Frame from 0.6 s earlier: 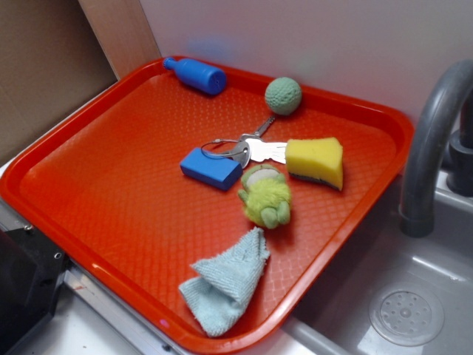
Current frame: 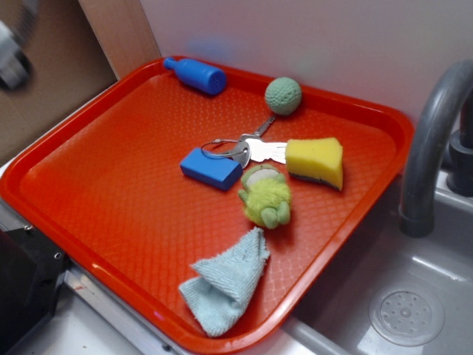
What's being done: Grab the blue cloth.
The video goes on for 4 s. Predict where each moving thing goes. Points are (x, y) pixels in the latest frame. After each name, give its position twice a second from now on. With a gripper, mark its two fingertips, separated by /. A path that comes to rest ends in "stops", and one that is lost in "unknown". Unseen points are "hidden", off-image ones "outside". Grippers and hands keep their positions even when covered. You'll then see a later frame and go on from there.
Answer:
light blue cloth: (225, 283) (225, 283) (225, 283) (225, 283) (234, 282) (251, 279) (223, 242) (140, 154) (90, 101)
robot's right gripper: outside/(11, 76) (111, 157)/(103, 203) (113, 157)/(105, 202) (182, 215)/(179, 270) (229, 251)/(226, 314) (256, 266)/(252, 318) (250, 281)/(248, 310) (160, 178)/(166, 190) (40, 48)/(53, 49)

